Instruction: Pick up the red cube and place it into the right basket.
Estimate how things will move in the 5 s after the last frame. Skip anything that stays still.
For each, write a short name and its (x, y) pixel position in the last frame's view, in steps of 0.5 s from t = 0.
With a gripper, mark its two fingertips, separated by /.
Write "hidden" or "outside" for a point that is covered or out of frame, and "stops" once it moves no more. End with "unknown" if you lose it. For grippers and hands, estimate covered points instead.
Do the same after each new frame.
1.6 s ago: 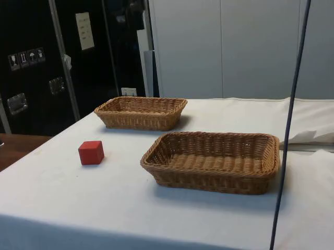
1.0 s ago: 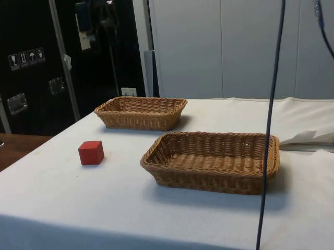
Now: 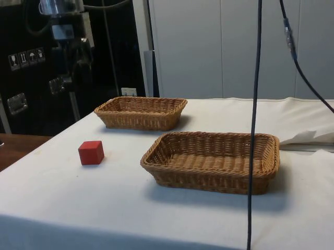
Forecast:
red cube: (91, 153) (91, 153) (91, 153) (91, 153) (91, 153) (91, 154) (90, 151) (91, 140) (94, 127) (101, 111) (107, 95)
robot gripper: (70, 92)/(88, 82) (73, 111)/(88, 99) (76, 130)/(88, 117) (80, 149)/(92, 134) (81, 160)/(93, 145) (82, 163)/(92, 149) (85, 158)/(92, 146) (86, 147)/(94, 136) (90, 134)/(97, 124) (97, 117)/(104, 108) (104, 100)/(111, 92)

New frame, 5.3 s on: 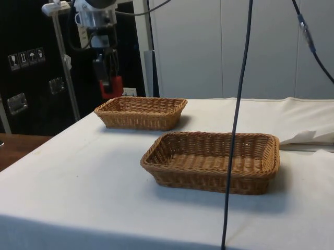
red cube: (111, 87) (121, 81) (131, 83) (138, 90) (143, 98) (144, 105) (143, 112) stops
robot gripper: (108, 93)/(115, 84) (118, 86)/(125, 79) (128, 88)/(134, 80) (135, 95)/(141, 87) (139, 103)/(145, 94) (141, 111)/(147, 102) (138, 115)/(150, 104) (137, 108)/(149, 98) (131, 99)/(142, 90) (121, 96)/(133, 86) (111, 95)/(125, 86)

